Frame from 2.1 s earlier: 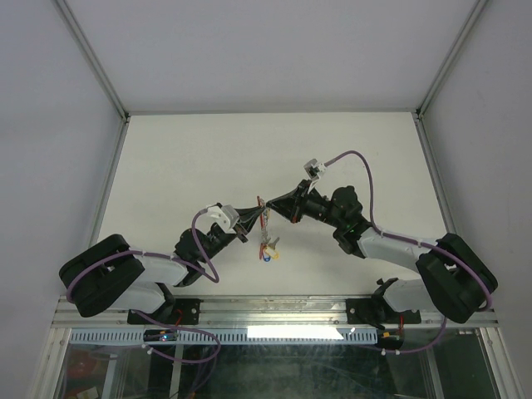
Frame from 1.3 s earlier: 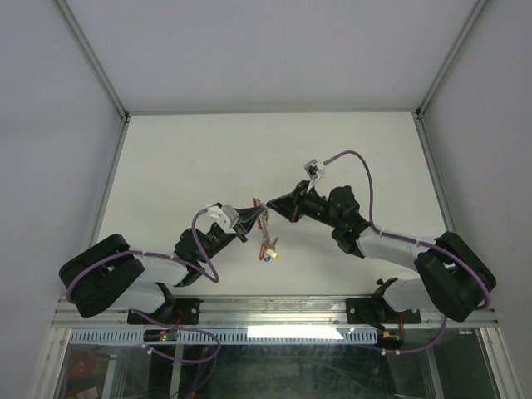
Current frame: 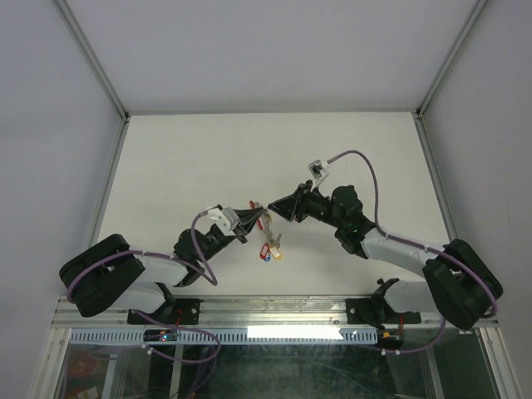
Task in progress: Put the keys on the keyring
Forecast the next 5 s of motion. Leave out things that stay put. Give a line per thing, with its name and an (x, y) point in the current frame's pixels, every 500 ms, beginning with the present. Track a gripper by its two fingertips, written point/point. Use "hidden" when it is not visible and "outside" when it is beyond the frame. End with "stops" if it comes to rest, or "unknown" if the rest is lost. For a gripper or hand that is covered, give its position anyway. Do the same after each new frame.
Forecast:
red-handled keyring with tagged keys: (266, 230) (272, 239) (277, 250) (277, 253) (276, 254) (280, 248) (280, 243) (269, 235) (265, 230) (267, 223) (267, 221)
robot's left gripper: (264, 208)/(265, 209) (272, 220)/(272, 221) (280, 236)/(280, 237) (281, 240)/(281, 241) (281, 241)/(282, 242) (278, 226)/(283, 243) (271, 215)/(282, 239) (270, 213)/(279, 228) (270, 211)/(279, 226) (272, 215)/(274, 218) (273, 214)/(275, 217)
robot's right gripper: (269, 204)/(273, 202) (289, 210)/(295, 201) (283, 240)/(285, 229) (282, 245)/(282, 237) (280, 243)/(280, 243) (286, 233)/(286, 233) (284, 223)/(284, 223) (268, 223)/(268, 223) (267, 219)/(267, 219) (269, 220)/(269, 220) (272, 221)/(272, 221)

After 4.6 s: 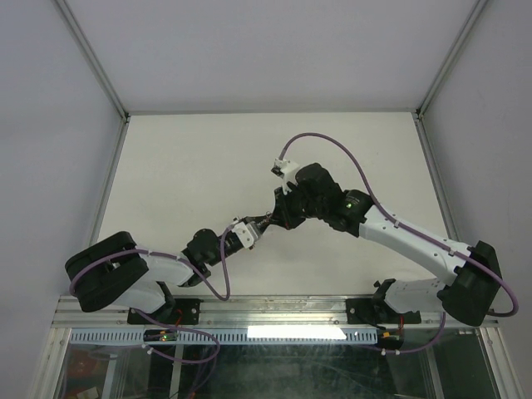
red-handled keyring with tagged keys: (267, 221) (267, 222) (267, 222) (268, 222) (274, 228) (280, 231) (286, 243) (284, 247) (283, 251) stops
robot's left gripper: (272, 215)/(274, 218) (273, 214)/(275, 217) (273, 216)/(274, 218) (273, 217)/(275, 220) (272, 214)/(277, 225) (273, 216)/(278, 228) (274, 220)/(278, 228) (278, 223)/(281, 232) (283, 230)/(285, 237) (284, 233)/(285, 238) (284, 235)/(285, 237)
robot's right gripper: (270, 220)/(270, 220) (272, 221)/(272, 221) (272, 222)/(272, 222) (273, 224)/(273, 224) (278, 223)/(278, 223) (289, 220)/(289, 220) (298, 229)/(298, 229) (293, 235)/(293, 235) (289, 238)/(289, 238) stops

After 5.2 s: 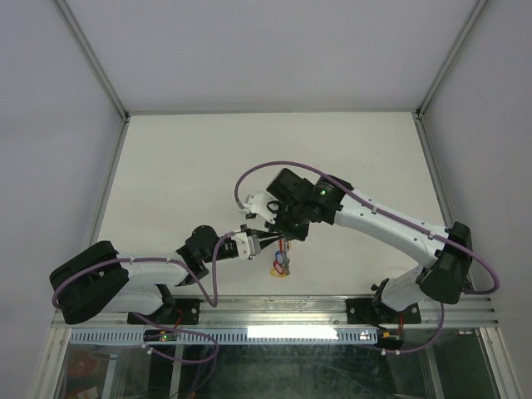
red-handled keyring with tagged keys: (283, 251) (278, 245) (276, 242) (277, 242) (277, 242) (276, 243) (277, 244) (277, 244) (278, 245) stops
robot's left gripper: (284, 235)/(284, 236) (278, 228)/(278, 229) (277, 227)/(277, 228) (277, 228)/(278, 229) (277, 228)/(278, 229) (277, 229)/(278, 230) (277, 229)/(278, 230) (278, 230)/(278, 231) stops
robot's right gripper: (288, 238)/(288, 237) (282, 230)/(289, 215) (287, 225)/(292, 221) (283, 223)/(286, 220) (282, 227)/(285, 225) (281, 229)/(284, 227) (291, 225)/(295, 218) (287, 235)/(288, 230) (282, 236)/(282, 231) (280, 237)/(281, 233) (279, 237)/(279, 233)

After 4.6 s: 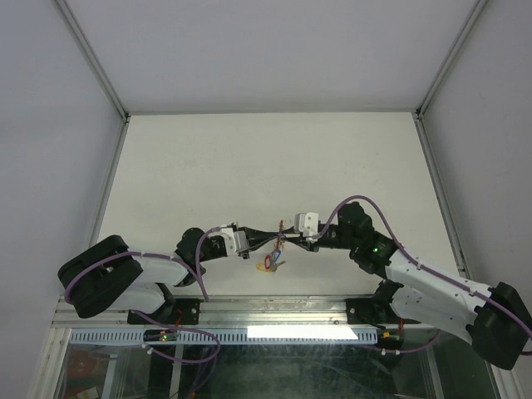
red-handled keyring with tagged keys: (278, 246) (282, 247) (287, 248) (291, 247) (288, 242) (293, 230) (295, 238) (291, 238) stops
robot's left gripper: (279, 234)/(279, 235) (279, 234)/(279, 235) (278, 229)/(280, 238) (277, 227)/(280, 236) (277, 226)/(279, 234) (275, 225)/(278, 232) (282, 215)/(285, 224) (286, 217)/(289, 225) (287, 218)/(289, 224) (287, 220)/(289, 225) (289, 223)/(289, 224)
robot's right gripper: (280, 238)/(280, 234) (278, 236)/(278, 234) (283, 235)/(283, 235) (296, 226)/(296, 226) (301, 221)/(301, 221) (306, 218)/(306, 218) (299, 222)/(299, 222) (294, 221)/(294, 221) (293, 223)/(293, 223) stops

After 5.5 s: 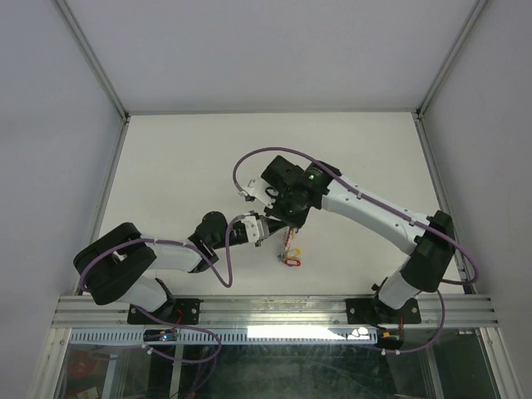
robot's right gripper: (291, 225)/(292, 224) (298, 211)/(303, 205) (298, 219)/(303, 216) (294, 224)/(298, 222) (293, 221)/(298, 219) (293, 223)/(297, 221) (292, 225)/(296, 223) (298, 219)/(302, 214) (296, 234)/(297, 228) (294, 233)/(295, 228) (291, 233)/(291, 228)

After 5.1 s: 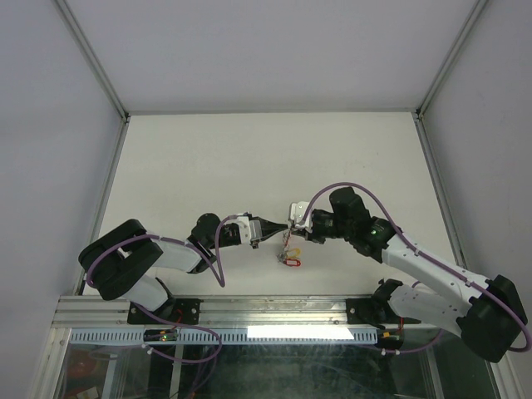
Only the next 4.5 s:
robot's left gripper: (288, 226)/(288, 227) (288, 226)/(288, 227) (288, 226)/(288, 227) (288, 226)/(288, 227) (288, 226)/(288, 227) (289, 227)/(289, 229) (288, 224)/(289, 233) (287, 222)/(289, 233) (285, 213)/(291, 230) (292, 218)/(297, 238)
robot's right gripper: (291, 232)/(291, 228) (290, 231)/(291, 226) (292, 229)/(293, 225) (292, 231)/(292, 226) (289, 232)/(289, 229) (291, 231)/(291, 231) (297, 226)/(297, 226) (304, 223)/(304, 223) stops

